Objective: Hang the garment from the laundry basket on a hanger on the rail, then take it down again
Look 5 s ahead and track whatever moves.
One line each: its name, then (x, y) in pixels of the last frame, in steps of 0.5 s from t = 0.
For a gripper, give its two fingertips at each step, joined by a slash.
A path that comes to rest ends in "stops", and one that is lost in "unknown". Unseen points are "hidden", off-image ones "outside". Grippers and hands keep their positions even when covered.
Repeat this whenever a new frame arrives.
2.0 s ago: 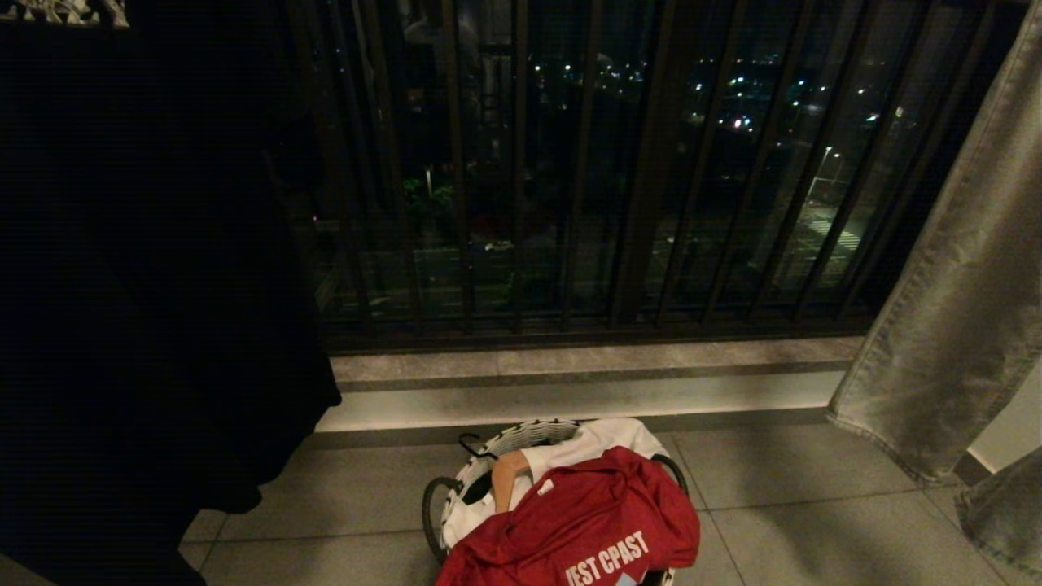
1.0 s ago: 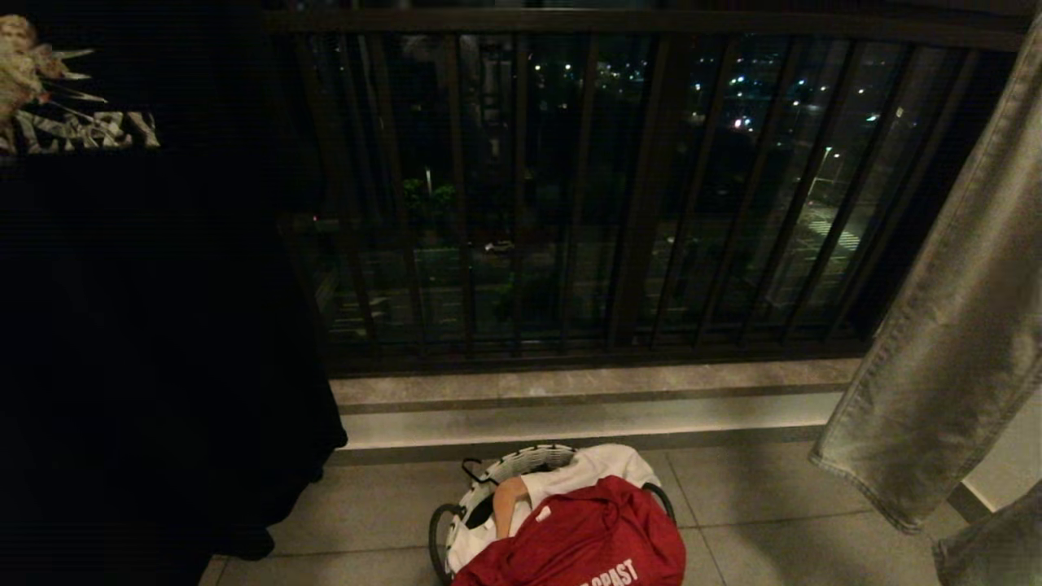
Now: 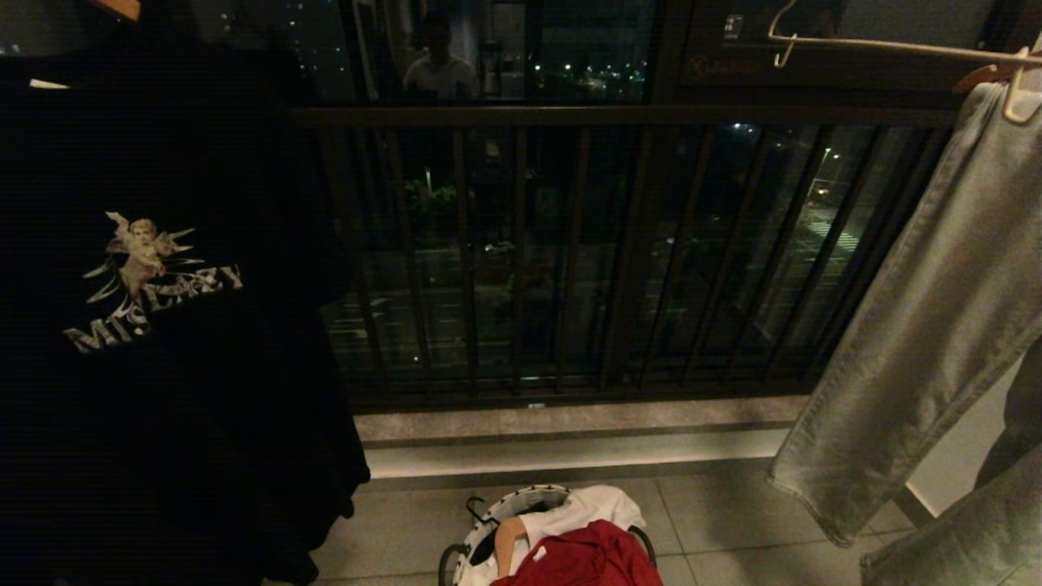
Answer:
white wire hanger: (925, 20) (899, 123) (890, 191) (870, 226) (859, 231) (841, 224) (845, 222) (845, 225) (866, 234) stops

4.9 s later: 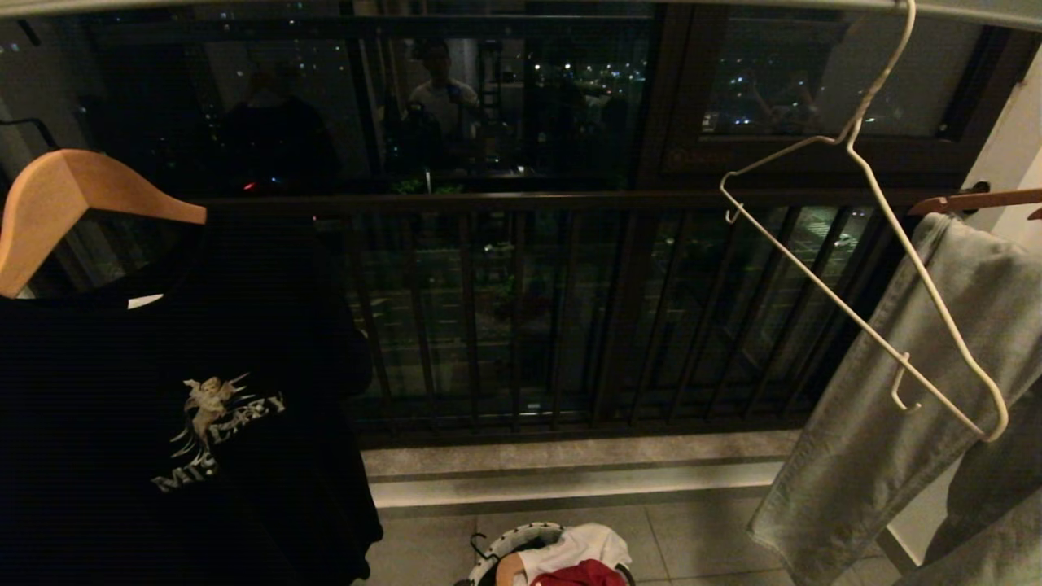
white wire hanger: (866, 234) (847, 225) (850, 224) (860, 229) (864, 233) (855, 233) (843, 226) (836, 219) (840, 219) (845, 222) (863, 224)
robot's right gripper: outside outside (904, 322)/(969, 298) (828, 317)/(919, 292) (798, 320)/(900, 299) (783, 313)/(887, 300) (785, 306)/(891, 297) (796, 315)/(904, 307) (797, 321)/(906, 312) (814, 322)/(891, 314) (845, 324)/(862, 322)

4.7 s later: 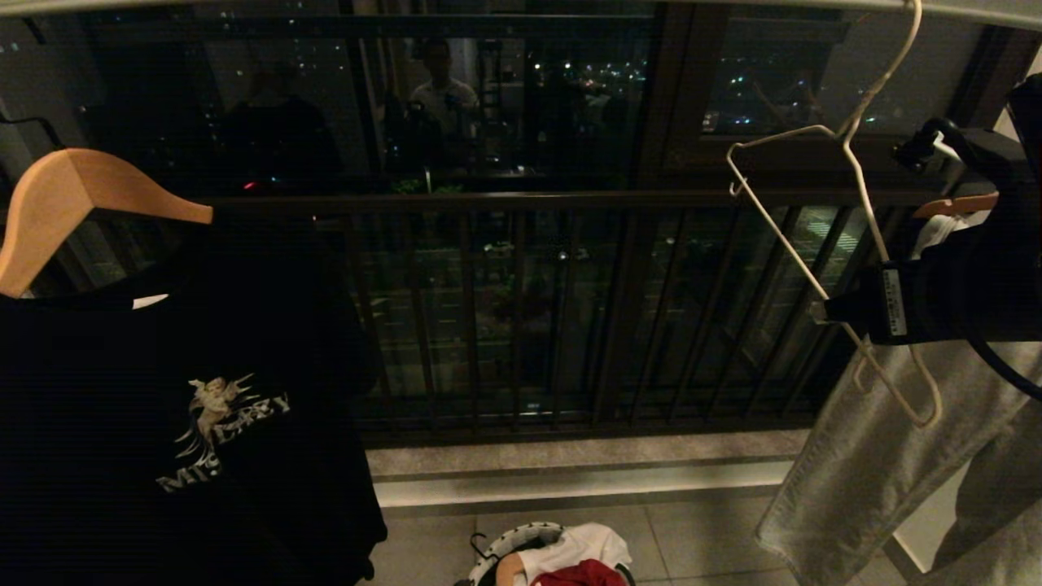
white wire hanger: (848, 223) (875, 225) (902, 226) (924, 220) (946, 215) (965, 221) (920, 278) (830, 330) (752, 347) (696, 368) (656, 381)
robot's right gripper: (829, 321)/(877, 316) (849, 324)/(866, 322) (865, 318)/(881, 316) (886, 317)/(902, 315) (892, 309)/(906, 306) (911, 309)/(924, 304) (921, 443)/(924, 429) (877, 576)/(872, 552) (784, 572)/(781, 550) (730, 548)/(729, 530) (727, 551)/(726, 532)

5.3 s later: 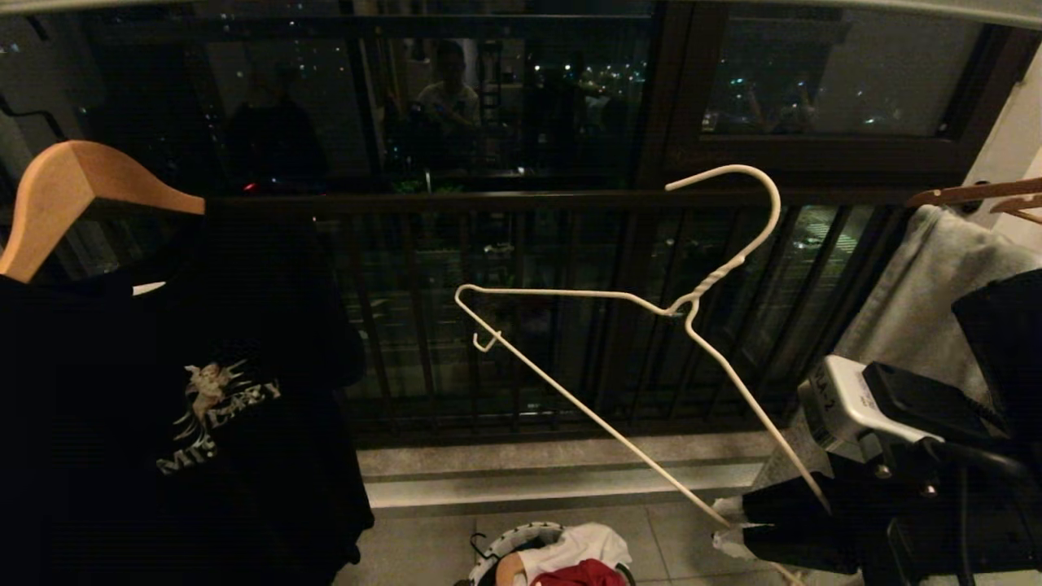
white wire hanger: (659, 376) (675, 362) (685, 352) (696, 341) (703, 334) (705, 333) (705, 333) (707, 333) (710, 331) stops
robot's right gripper: (730, 543)/(729, 525) (740, 534)/(739, 516) (746, 531)/(745, 513) (753, 522)/(752, 504) (758, 520)/(757, 502) stops

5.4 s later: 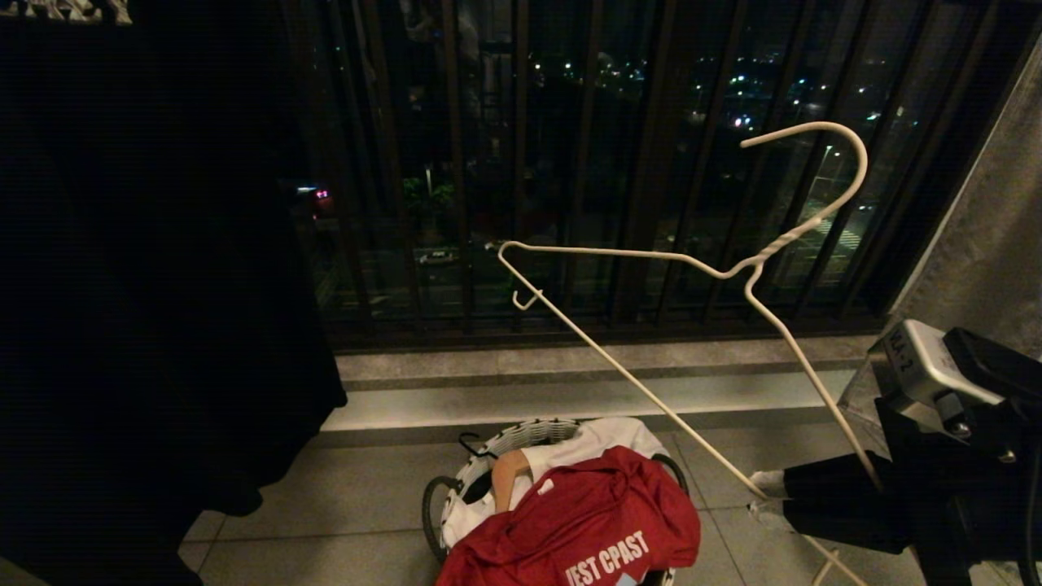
white wire hanger: (718, 335) (711, 334) (710, 326) (710, 317) (711, 307) (711, 306) (710, 306) (711, 306) (715, 303) (720, 296) (726, 290)
robot's left gripper: outside outside (119, 548)/(123, 550) (361, 481)/(363, 483) (488, 506)/(490, 507) (496, 531)/(499, 533) (498, 538)/(500, 540) (503, 530)/(505, 531) (496, 516)/(498, 518) stops
robot's right gripper: (766, 514)/(766, 497) (763, 515)/(763, 498) (752, 503)/(752, 486) (746, 486)/(746, 470) (743, 469)/(745, 455) (743, 468)/(745, 453) (743, 468)/(744, 453) (743, 468)/(744, 453) (743, 467)/(745, 452) (747, 448)/(748, 434) (747, 446)/(749, 432)

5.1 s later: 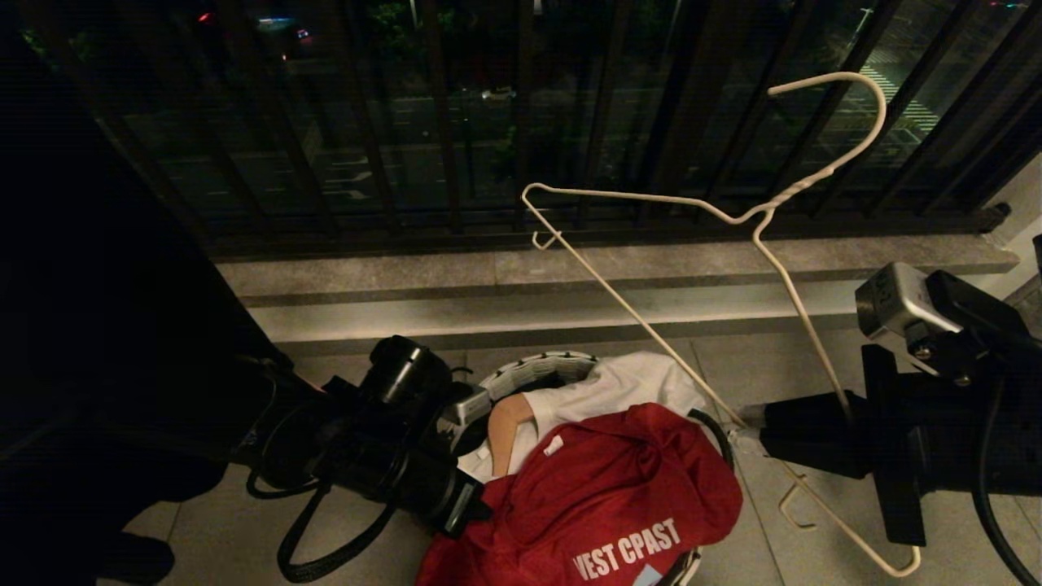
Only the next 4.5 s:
white wire hanger: (728, 288) (749, 274) (770, 260) (791, 246) (805, 237) (801, 239) (791, 246) stops
robot's left gripper: (492, 513)/(510, 526) (483, 504)/(529, 536) (480, 500)/(537, 539) (483, 494)/(547, 536) (475, 486)/(541, 528) (442, 484)/(508, 534) (440, 478)/(505, 526) (459, 491)/(527, 539) (453, 488)/(519, 535) (435, 472)/(501, 517)
robot's right gripper: (747, 444)/(749, 431) (751, 437)/(753, 423) (765, 429)/(767, 415) (786, 424)/(788, 409) (796, 420)/(797, 404) (792, 421)/(794, 406) stops

